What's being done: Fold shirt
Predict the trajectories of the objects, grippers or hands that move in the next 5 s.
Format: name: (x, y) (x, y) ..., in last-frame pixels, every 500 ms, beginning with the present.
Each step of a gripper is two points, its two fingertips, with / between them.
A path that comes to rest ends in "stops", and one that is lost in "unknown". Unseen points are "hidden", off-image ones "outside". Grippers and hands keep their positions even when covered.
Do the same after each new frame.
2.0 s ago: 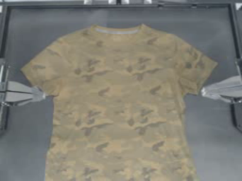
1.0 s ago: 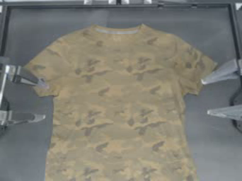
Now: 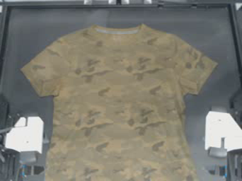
left gripper: (49, 141)/(44, 170) (54, 161)/(50, 180) outside outside outside outside outside outside outside outside outside
right gripper: (206, 143)/(208, 171) (194, 161)/(197, 180) outside outside outside outside outside outside outside outside outside

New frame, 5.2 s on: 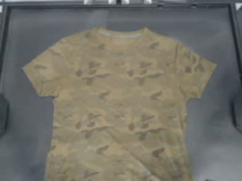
camouflage t-shirt: (120, 107) (120, 104) (120, 101) (120, 88) (120, 82) (120, 77) (120, 73) (120, 69) (121, 65) (121, 66) (121, 67)
left gripper: outside outside (39, 167)/(39, 169) (40, 125)/(40, 126) (44, 90)/(45, 92) (44, 64)/(44, 66) (40, 47)/(40, 49) (43, 37)/(43, 39) (50, 30)/(49, 32) (57, 33)/(57, 35) (62, 34)/(62, 36)
right gripper: outside outside (210, 162)/(210, 164) (202, 123)/(202, 125) (200, 90)/(200, 92) (202, 66)/(202, 68) (198, 48)/(199, 51) (193, 36)/(193, 38) (187, 25)/(187, 28) (181, 28)/(181, 30) (178, 31)/(178, 33)

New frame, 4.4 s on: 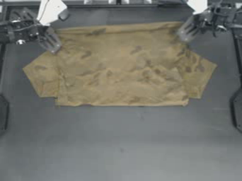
left gripper: (57, 33)/(56, 35) (62, 34)/(61, 36) (62, 31)/(59, 41) (59, 24)/(56, 41) (52, 23)/(56, 39) (49, 37)/(50, 56) (50, 45)/(50, 66) (54, 50)/(53, 71) (57, 55)/(56, 76) (60, 58)/(58, 78) (62, 63)/(60, 77)
right gripper: (181, 28)/(181, 30) (178, 30)/(179, 33) (176, 27)/(174, 38) (177, 20)/(177, 36) (185, 23)/(178, 40) (190, 37)/(186, 56) (192, 45)/(189, 65) (191, 46)/(188, 65) (189, 46)/(187, 65) stops

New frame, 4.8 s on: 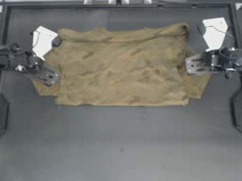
left gripper: (62, 59)/(59, 78) (62, 67)/(61, 74) (61, 69)/(60, 72) (62, 68)/(62, 70) (59, 65)/(59, 68) (57, 63)/(57, 65) (61, 61)/(61, 64) (70, 58)/(70, 60) (82, 55)/(82, 57) (93, 58)/(93, 60) (100, 62)/(100, 64)
right gripper: (188, 46)/(186, 65) (188, 46)/(186, 65) (188, 47)/(186, 66) (186, 53)/(185, 70) (184, 60)/(183, 70) (182, 66)/(182, 69) (180, 64)/(180, 67) (174, 57)/(174, 60) (159, 53)/(159, 55) (145, 56)/(145, 58) (141, 61)/(141, 64)

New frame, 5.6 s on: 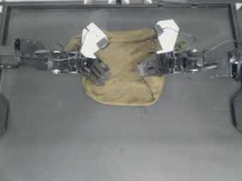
left gripper: (109, 68)/(108, 70) (104, 59)/(105, 67) (99, 50)/(101, 64) (92, 41)/(95, 61) (80, 35)/(82, 55) (80, 36)/(82, 55) (81, 40)/(81, 52) (82, 42)/(82, 45) (86, 41)/(86, 43) (97, 37)/(97, 40) (108, 41)/(108, 43)
right gripper: (137, 68)/(137, 71) (142, 59)/(139, 66) (148, 49)/(142, 61) (154, 40)/(146, 57) (163, 38)/(156, 54) (166, 37)/(159, 52) (166, 37)/(158, 52) (165, 37)/(157, 52) (163, 37)/(154, 51) stops

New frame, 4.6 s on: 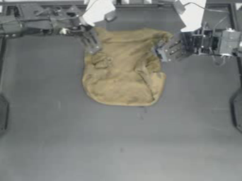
left gripper: (98, 37)/(98, 39) (109, 41)/(109, 44) (112, 42)/(115, 48) (106, 35)/(117, 48) (99, 32)/(112, 45) (96, 40)/(109, 53) (95, 42)/(108, 55) (95, 42)/(107, 55) (93, 43)/(106, 56) (92, 44)/(105, 57) (91, 45)/(104, 58)
right gripper: (163, 37)/(153, 50) (163, 37)/(153, 50) (163, 37)/(154, 51) (167, 36)/(159, 50) (174, 33)/(168, 45) (175, 35)/(170, 46) (173, 40)/(171, 46) (169, 42)/(168, 44) (164, 39)/(163, 41) (159, 36)/(159, 39) (157, 34)/(157, 37)

